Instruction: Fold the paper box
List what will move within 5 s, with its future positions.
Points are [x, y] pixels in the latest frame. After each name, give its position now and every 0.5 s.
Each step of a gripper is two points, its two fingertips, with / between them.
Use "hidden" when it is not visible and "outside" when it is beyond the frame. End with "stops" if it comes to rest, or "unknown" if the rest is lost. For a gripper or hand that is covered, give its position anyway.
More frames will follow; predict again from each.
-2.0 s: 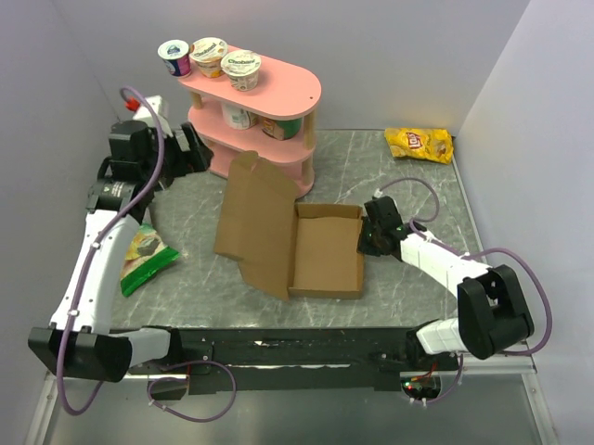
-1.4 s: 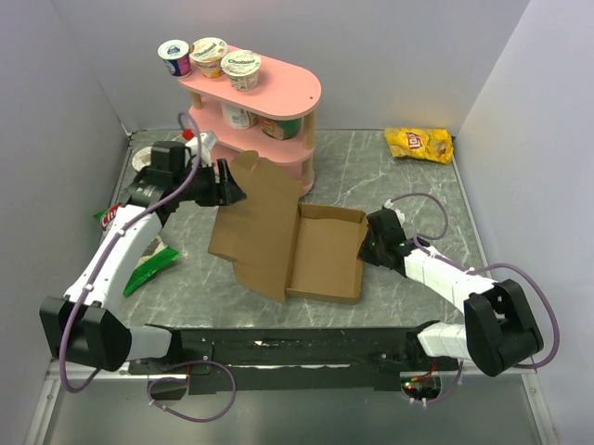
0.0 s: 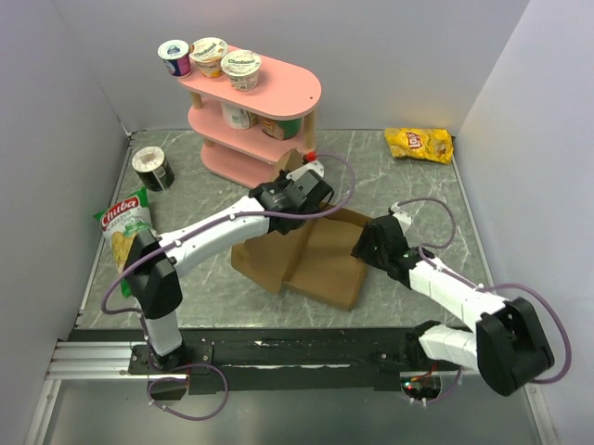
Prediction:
brown cardboard box: [299, 241] [293, 236] [293, 231] [297, 232] [296, 233] [294, 235] [293, 236] [296, 229] [299, 227] stops
robot's left gripper: [262, 192]/[262, 192] [270, 181]/[270, 182] [281, 183]/[281, 183] [286, 188]/[287, 188] [289, 194]/[289, 194] [290, 187]/[293, 193] [272, 154]/[295, 182] [201, 151]/[231, 160] [210, 198]/[230, 204] [217, 198]/[235, 205] [239, 201]/[247, 204]
robot's right gripper: [354, 249]/[372, 257] [350, 214]/[378, 215] [339, 208]/[362, 196] [339, 206]/[362, 189] [335, 199]/[352, 181] [338, 193]/[340, 191] [339, 196]/[339, 196] [348, 193]/[348, 193] stops

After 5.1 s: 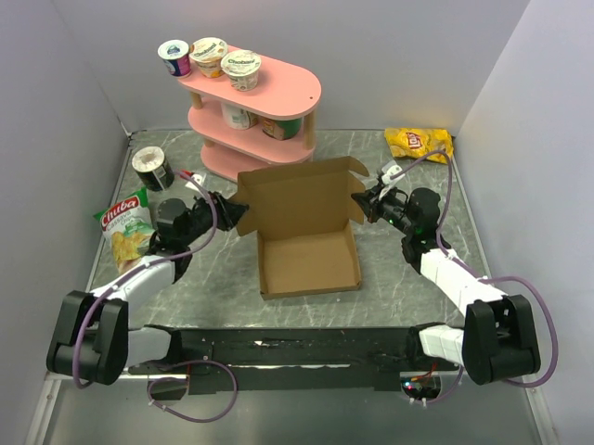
brown cardboard box: [303, 226] [310, 227] [318, 228] [322, 229] [324, 232] [326, 234] [327, 241] [328, 252] [329, 262] [328, 269] [326, 273]
robot's left gripper: [243, 203]/[249, 205] [259, 200]/[260, 200] [269, 202]/[271, 201] [273, 204]/[274, 204] [275, 210]/[276, 210] [278, 218]/[279, 218] [278, 226]/[279, 226] [281, 234]/[282, 234] [278, 237]/[278, 237] [278, 240]/[278, 240] [278, 242]/[279, 242]
robot's right gripper: [352, 193]/[352, 193] [357, 196]/[357, 196] [366, 206]/[366, 206] [367, 204]/[367, 204] [368, 212]/[368, 212] [369, 224]/[369, 224] [353, 231]/[373, 232] [349, 247]/[380, 244] [351, 265]/[376, 248] [354, 248]/[381, 222] [316, 241]/[331, 215]

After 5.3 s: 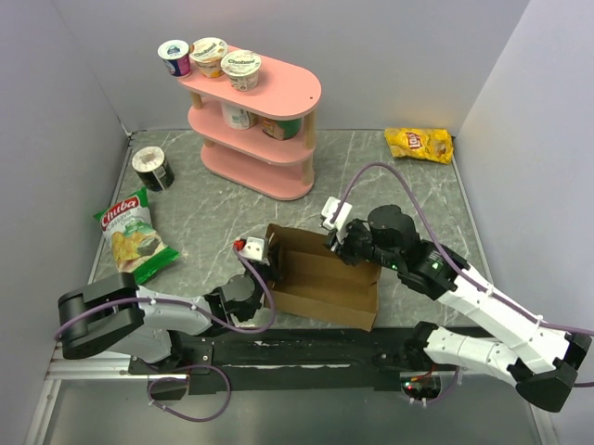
brown cardboard box: [324, 276] [317, 279] [316, 275] [321, 271] [325, 268] [326, 266] [325, 275] [315, 266] [311, 259] stops
robot's left gripper: [278, 243]/[279, 244] [263, 251]/[285, 259] [253, 247]/[282, 259] [231, 215]/[258, 218] [262, 227]/[287, 230] [274, 253]/[292, 257] [280, 252]/[286, 254] [263, 253]/[268, 253] [245, 253]/[265, 253] [252, 259]/[268, 259] [256, 256]/[271, 256]
robot's right gripper: [323, 244]/[327, 235] [323, 238]/[323, 238] [321, 244]/[321, 244] [318, 263]/[318, 263] [312, 281]/[312, 281] [306, 304]/[312, 287] [302, 297]/[322, 269] [335, 280]/[364, 272] [355, 261]/[378, 265] [356, 266]/[365, 268] [353, 264]/[372, 267]

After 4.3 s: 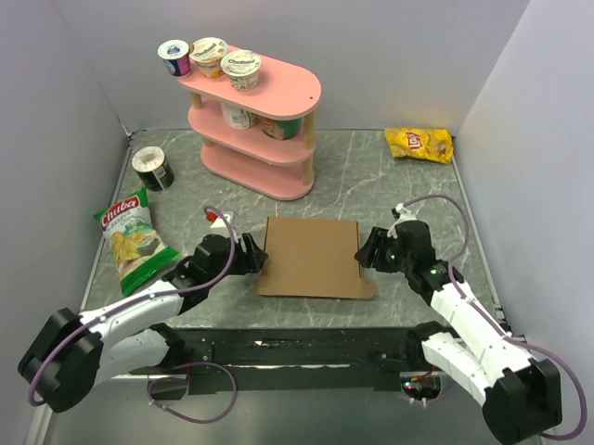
brown cardboard box: [311, 259] [311, 258] [310, 258] [310, 258] [310, 258] [309, 258] [306, 258] [308, 266] [314, 257] [319, 248] [320, 247]
robot's left gripper: [248, 254]/[266, 254] [259, 256]/[270, 256] [243, 245]/[269, 244] [221, 229]/[247, 225] [218, 231]/[244, 226] [216, 225]/[242, 220] [209, 204]/[237, 203] [209, 203]/[236, 206] [229, 210]/[252, 214] [248, 216]/[267, 223] [255, 212]/[266, 216]
robot's right gripper: [356, 255]/[371, 258] [354, 264]/[360, 265] [334, 262]/[359, 251] [305, 302]/[319, 272] [307, 295]/[312, 277] [310, 282]/[310, 281] [306, 275]/[306, 274] [308, 260]/[309, 259] [316, 246]/[316, 244] [317, 232]/[320, 225] [314, 229]/[318, 221]

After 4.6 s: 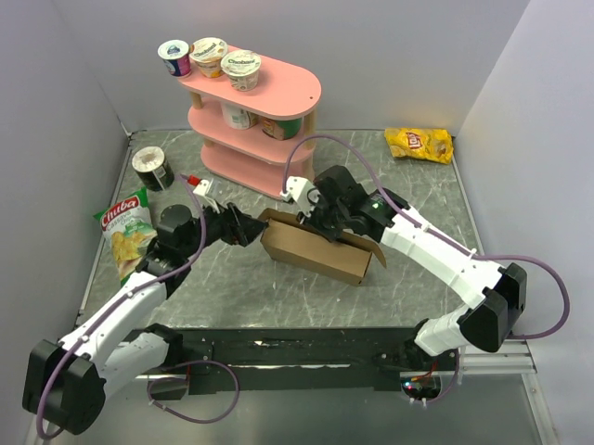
brown cardboard box: [320, 247] [320, 247] [320, 247] [320, 247] [319, 248] [317, 247] [313, 220] [314, 209] [316, 216] stops
robot's left gripper: [250, 216]/[267, 222] [257, 211]/[265, 214] [270, 209]/[272, 210] [271, 204]/[271, 204] [270, 206]/[270, 206] [268, 205]/[268, 205] [258, 203]/[258, 203] [259, 202]/[259, 202] [260, 200]/[260, 200] [261, 200]/[261, 200] [265, 197]/[265, 197]
robot's right gripper: [316, 231]/[320, 224] [314, 228]/[317, 220] [313, 226]/[316, 219] [313, 228]/[317, 220] [313, 229]/[317, 221] [313, 232]/[328, 207] [346, 219]/[376, 198] [365, 202]/[393, 189] [365, 181]/[383, 169] [372, 182]/[375, 181] [373, 189]/[373, 189]

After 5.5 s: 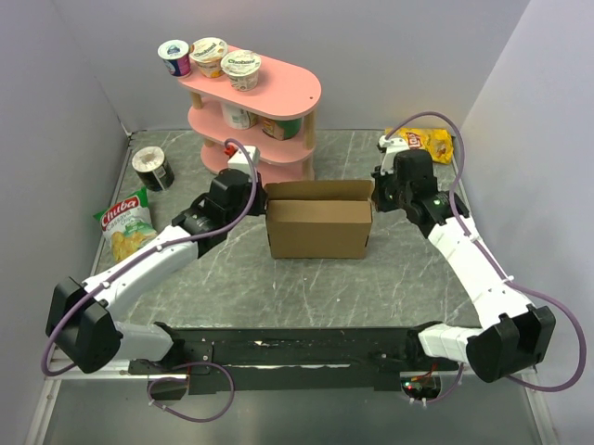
brown cardboard box: [319, 219] [322, 221] [322, 222] [322, 222] [322, 222] [323, 222] [322, 223] [322, 224] [318, 224] [312, 225] [309, 225]
robot's left gripper: [267, 195]/[267, 195] [271, 196]/[271, 196] [272, 195]/[272, 195] [271, 194]/[271, 194] [272, 193]/[272, 193] [272, 195]/[272, 195] [272, 198]/[272, 198] [271, 202]/[272, 202] [253, 217]/[275, 214] [248, 217]/[268, 216] [248, 218]/[264, 217]
robot's right gripper: [372, 197]/[372, 197] [373, 200]/[373, 200] [374, 202]/[374, 202] [374, 202]/[374, 202] [374, 202]/[374, 202] [374, 202]/[374, 202] [374, 203]/[374, 203] [374, 204]/[374, 204] [370, 205]/[370, 205] [365, 206]/[365, 206] [363, 206]/[363, 206]

